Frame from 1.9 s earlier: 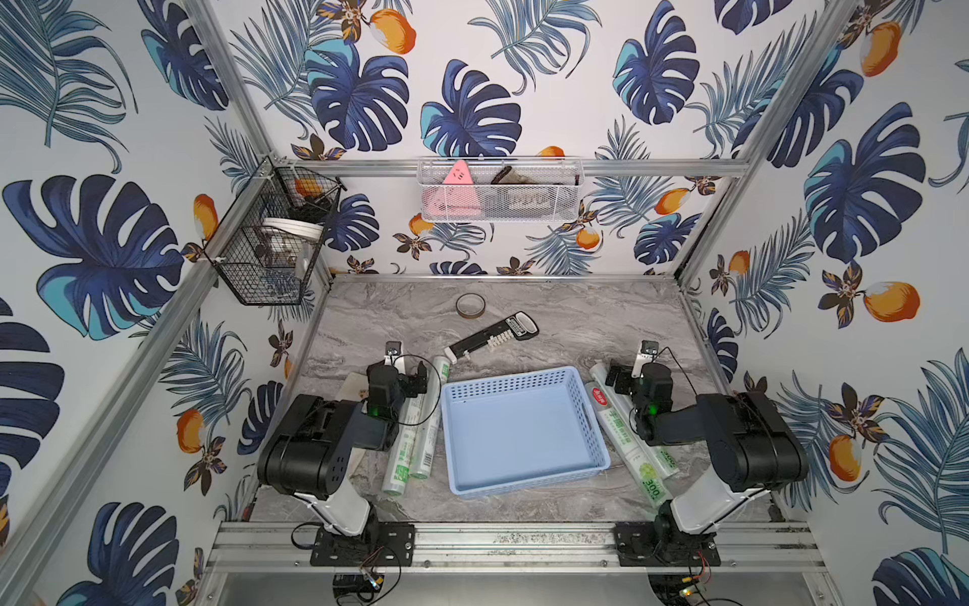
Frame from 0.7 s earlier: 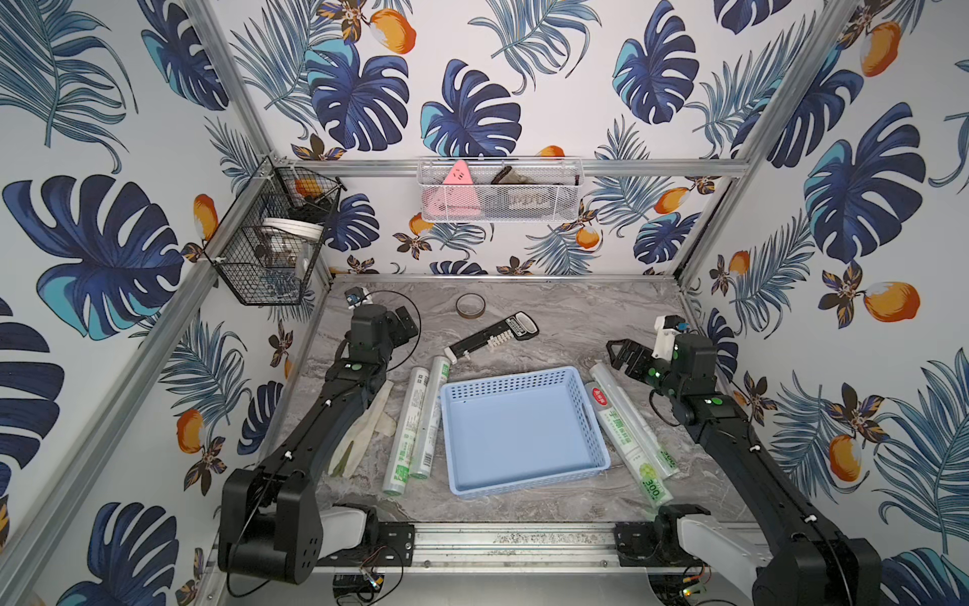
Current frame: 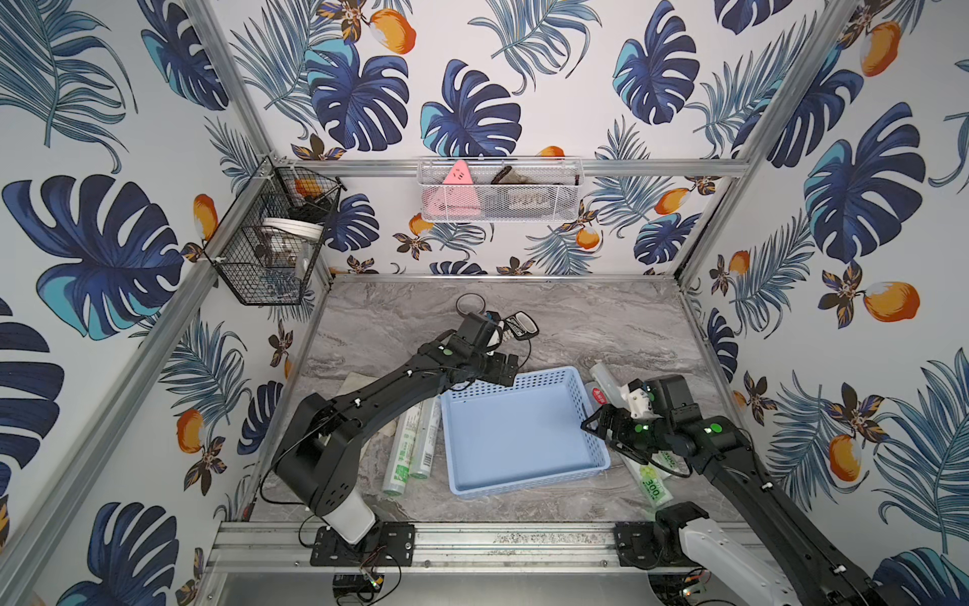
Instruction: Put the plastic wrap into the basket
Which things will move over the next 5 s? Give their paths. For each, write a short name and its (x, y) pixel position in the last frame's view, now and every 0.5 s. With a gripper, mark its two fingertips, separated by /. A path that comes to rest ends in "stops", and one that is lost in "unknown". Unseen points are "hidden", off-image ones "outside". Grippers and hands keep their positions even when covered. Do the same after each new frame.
blue plastic basket: (522, 430) (518, 428) (517, 427) (519, 427) (520, 415) (527, 407) (528, 408) (527, 408) (525, 408) (524, 408) (517, 408)
plastic wrap roll with green 200 label: (627, 444) (627, 444) (627, 444) (628, 444) (636, 440) (642, 438) (627, 444) (621, 428) (625, 421) (630, 417) (623, 397)
plastic wrap roll with yellow-green print: (634, 420) (634, 420) (635, 420) (637, 420) (643, 417) (653, 414) (643, 417) (616, 441) (598, 450) (590, 447) (585, 447)
robot's left gripper: (482, 361)/(517, 369) (482, 369)/(514, 381) (485, 369)/(504, 378) (476, 385)/(486, 390) (471, 396)/(476, 396) (474, 410)/(481, 410) (468, 400)/(490, 400) (493, 404)/(516, 408) (508, 412)/(532, 420) (508, 413)/(532, 421) (500, 403)/(530, 413)
robot's right gripper: (582, 425)/(609, 444) (567, 423)/(592, 436) (562, 390)/(591, 401) (588, 383)/(623, 395) (612, 390)/(646, 411) (647, 387)/(674, 417) (635, 397)/(658, 428) (607, 408)/(636, 433) (611, 416)/(637, 431) (618, 415)/(637, 425) (622, 387)/(641, 397)

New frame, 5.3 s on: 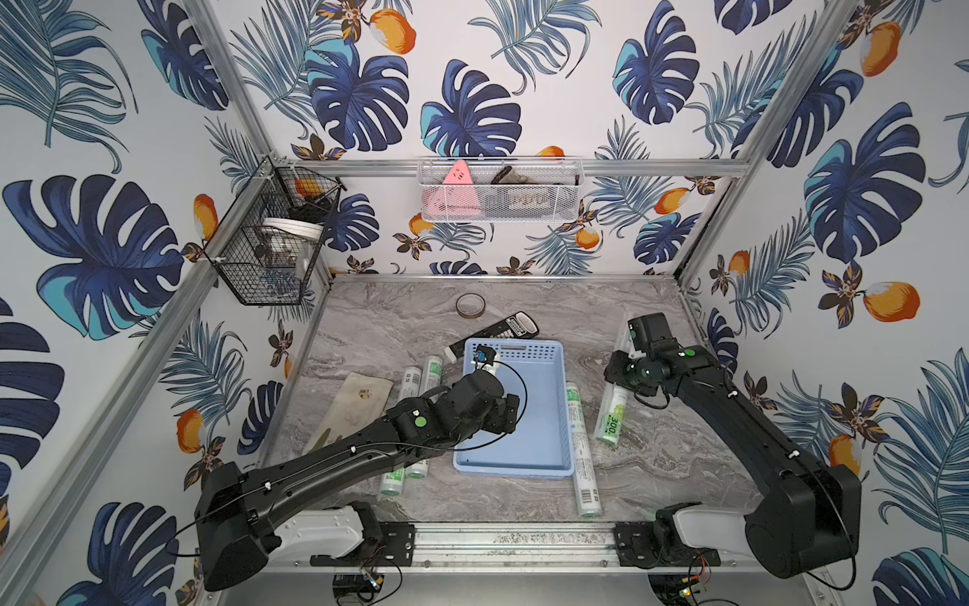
plastic wrap roll with green 200 label: (618, 383) (567, 383) (547, 396) (547, 404) (547, 406) (548, 408) stops
robot's left gripper: (482, 393)/(519, 402) (464, 388)/(506, 394) (470, 389)/(510, 394) (483, 394)/(522, 402) (471, 399)/(510, 403) (472, 398)/(512, 402) (473, 397)/(513, 400) (482, 399)/(521, 405) (535, 416)/(573, 435) (545, 423)/(583, 443) (547, 422)/(585, 443)
robot's right gripper: (605, 372)/(625, 380) (545, 382)/(566, 384) (532, 392)/(552, 396) (532, 399)/(553, 402) (532, 402)/(552, 404) (535, 409)/(555, 409) (536, 405)/(561, 404) (542, 392)/(568, 393) (601, 404)/(625, 415) (591, 425)/(614, 436) (583, 427)/(608, 437)

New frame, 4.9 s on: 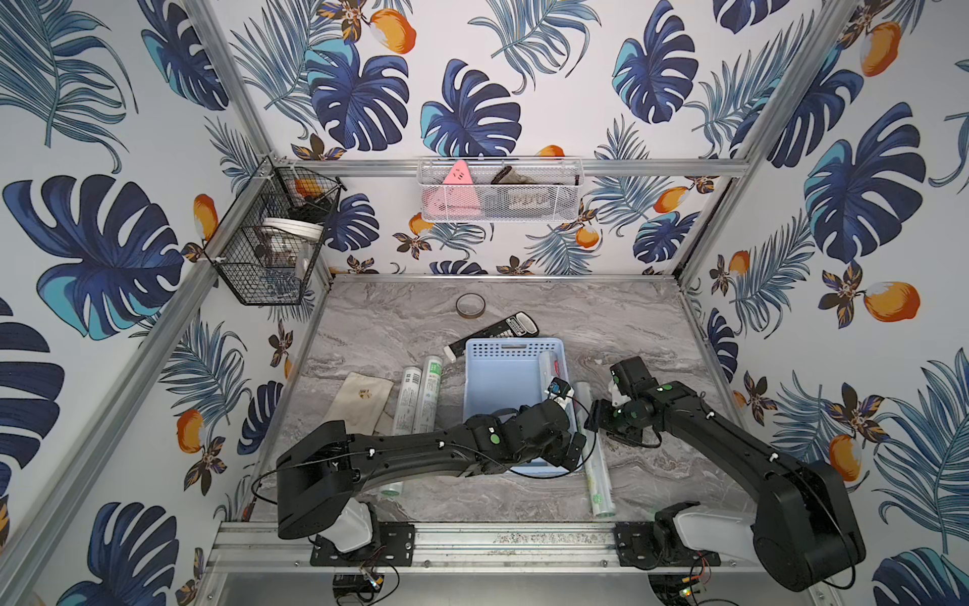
plastic wrap roll with yellow-green print: (594, 447) (597, 447) (594, 433) (599, 425) (601, 427) (604, 423) (612, 409) (594, 394) (562, 388) (544, 387) (528, 386)
robot's left gripper: (547, 422)/(585, 443) (547, 422)/(585, 443) (549, 420)/(587, 441) (541, 417)/(579, 437) (539, 416)/(578, 436) (538, 415)/(577, 435) (530, 411)/(570, 429) (515, 402)/(556, 417) (488, 398)/(531, 408) (466, 395)/(506, 400) (479, 403)/(516, 408)
robot's right gripper: (585, 426)/(610, 436) (583, 430)/(607, 439) (586, 404)/(605, 409) (585, 405)/(611, 411) (588, 426)/(612, 432) (594, 416)/(614, 422) (601, 403)/(622, 409) (582, 384)/(603, 389) (547, 383)/(568, 385) (523, 386)/(543, 388) (518, 392)/(537, 393)

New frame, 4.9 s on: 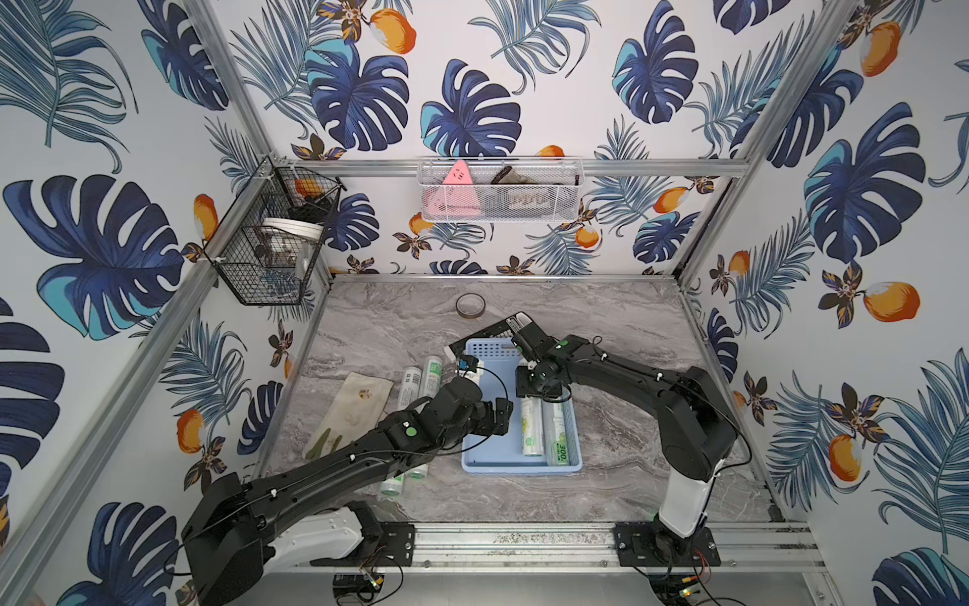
plastic wrap roll with yellow-green print: (528, 386) (528, 386) (528, 385) (530, 386) (536, 400) (539, 408) (542, 410) (545, 411) (535, 411) (502, 411) (488, 411)
robot's left gripper: (475, 401)/(512, 406) (482, 404)/(518, 409) (483, 403)/(519, 409) (483, 403)/(520, 408) (483, 402)/(520, 408) (485, 404)/(522, 409) (487, 403)/(523, 409) (480, 400)/(518, 405) (470, 399)/(508, 404) (452, 393)/(493, 396) (422, 402)/(462, 402)
robot's right gripper: (518, 391)/(537, 392) (518, 391)/(537, 391) (518, 393)/(537, 394) (520, 392)/(539, 393) (523, 403)/(543, 405) (526, 411)/(545, 412) (530, 410)/(551, 411) (533, 405)/(554, 406) (536, 403)/(557, 403) (519, 397)/(539, 398) (522, 384)/(556, 383)

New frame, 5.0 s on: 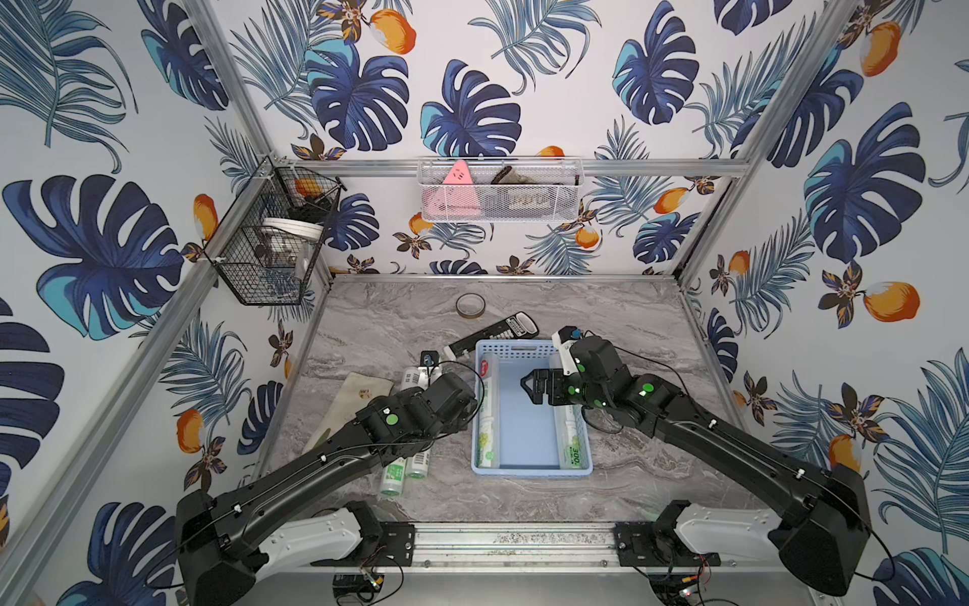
white plastic wrap roll with barcode: (425, 417) (425, 417) (425, 417) (427, 417) (431, 414) (434, 414) (439, 405) (476, 388) (518, 391) (538, 404) (538, 411)
robot's left gripper: (420, 403)/(459, 403) (408, 409)/(434, 402) (414, 405)/(436, 399) (417, 408)/(439, 403) (420, 410)/(443, 404) (425, 412)/(446, 407) (431, 400)/(451, 396) (466, 377)/(486, 375) (513, 384)/(533, 382) (531, 398)/(551, 396) (531, 405)/(551, 402)
robot's right gripper: (522, 382)/(557, 381) (501, 386)/(527, 387) (489, 384)/(514, 390) (457, 399)/(485, 396) (450, 410)/(478, 404) (451, 411)/(480, 404) (468, 404)/(499, 400) (495, 375)/(523, 379) (543, 366)/(571, 379) (551, 375)/(580, 389) (553, 382)/(584, 397)

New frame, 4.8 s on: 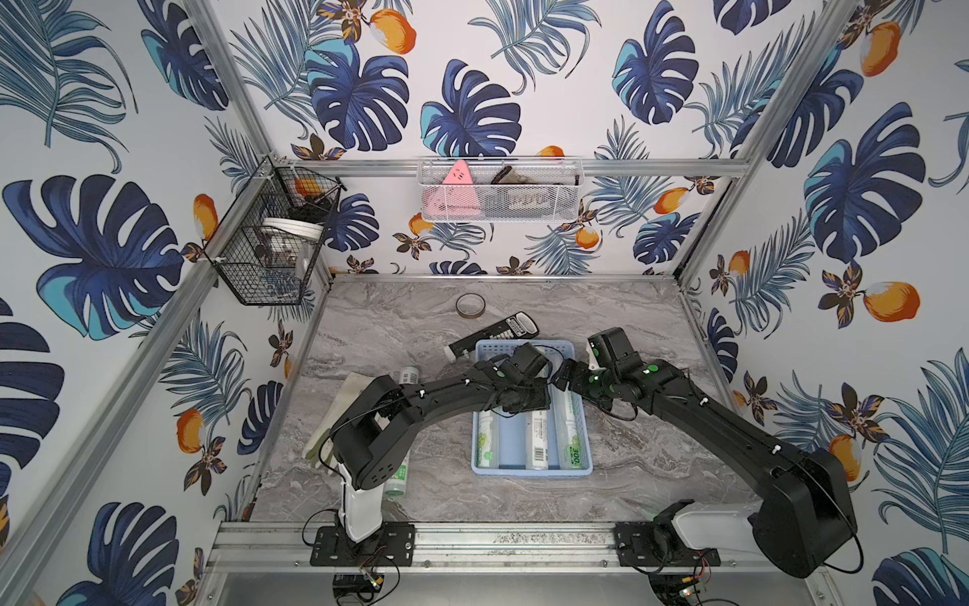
robot's left gripper: (530, 403)/(550, 401) (533, 408)/(552, 405) (530, 411)/(549, 408) (534, 416)/(552, 410) (536, 413)/(557, 406) (534, 409)/(556, 402) (493, 388)/(517, 384) (394, 400)/(425, 387) (373, 429)/(405, 410) (384, 432)/(413, 412) (391, 432)/(416, 414)
robot's right gripper: (552, 379)/(582, 394) (557, 383)/(589, 397) (558, 382)/(590, 395) (558, 383)/(590, 396) (559, 384)/(592, 398) (561, 382)/(594, 395) (529, 386)/(556, 394) (470, 401)/(500, 401) (443, 412)/(474, 408) stops

